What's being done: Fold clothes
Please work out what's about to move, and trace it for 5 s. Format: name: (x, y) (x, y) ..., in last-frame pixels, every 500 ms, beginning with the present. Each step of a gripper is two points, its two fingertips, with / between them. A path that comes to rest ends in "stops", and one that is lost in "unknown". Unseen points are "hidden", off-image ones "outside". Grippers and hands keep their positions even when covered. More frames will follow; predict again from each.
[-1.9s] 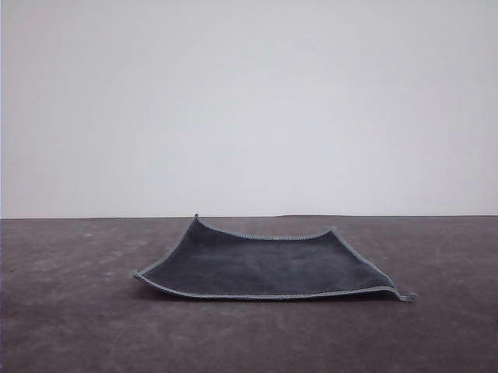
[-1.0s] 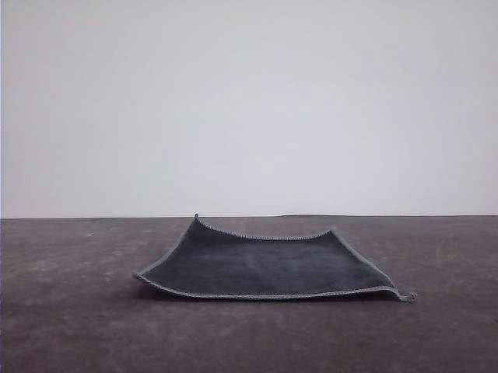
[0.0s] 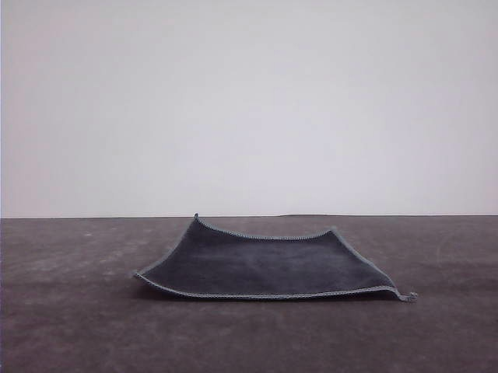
robot's left gripper: outside outside/(20, 105) outside/(27, 100) (52, 160)/(92, 131) (121, 196)/(153, 172) (173, 217)/(201, 198) (188, 232)/(217, 214) (196, 243)/(224, 225) (211, 239)/(235, 221) (217, 227)/(217, 227) (205, 225)/(205, 225)
robot's right gripper: outside (469, 147)/outside (465, 144)/outside (432, 134)/(468, 156) (362, 184)/(389, 205) (329, 202)/(350, 221) (318, 218)/(338, 240) (311, 216)/(330, 238) (305, 227)/(316, 240) (314, 241)/(314, 241) (317, 226)/(318, 226)

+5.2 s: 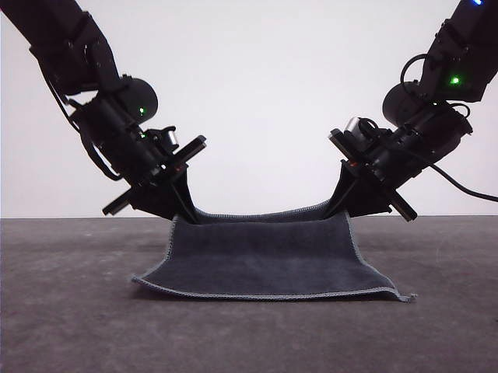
grey and purple cloth: (266, 257) (266, 250) (264, 257) (261, 275) (264, 279) (265, 279) (265, 279) (265, 279) (258, 277) (219, 270) (196, 266)
robot's left gripper: (199, 229)/(199, 229) (200, 218)/(200, 218) (183, 234)/(183, 234) (124, 241)/(163, 216) (51, 87)/(90, 61) outside/(20, 84) outside/(19, 74) stops
robot's right gripper: (322, 221)/(323, 221) (331, 207)/(331, 208) (341, 224)/(341, 224) (374, 202)/(391, 218) (412, 81)/(430, 105) (428, 115)/(451, 137) (381, 234)/(406, 252) (348, 264)/(373, 289) (364, 285)/(364, 285) (247, 195)/(247, 195) (162, 224)/(184, 251)

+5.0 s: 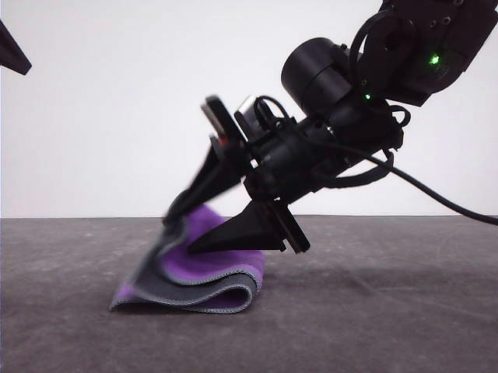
robot's left gripper: outside/(19, 75) outside/(19, 75) outside/(19, 75) outside/(19, 74) (3, 87)/(3, 87) outside outside outside outside stops
robot's right gripper: (160, 220)/(182, 249) (212, 109)/(235, 141) (392, 70)/(417, 82) (442, 79)/(467, 88) (453, 82)/(455, 83) (453, 82)/(455, 83) (453, 82)/(455, 83) (453, 82)/(455, 83) (453, 82)/(455, 83) (465, 79)/(466, 79) outside

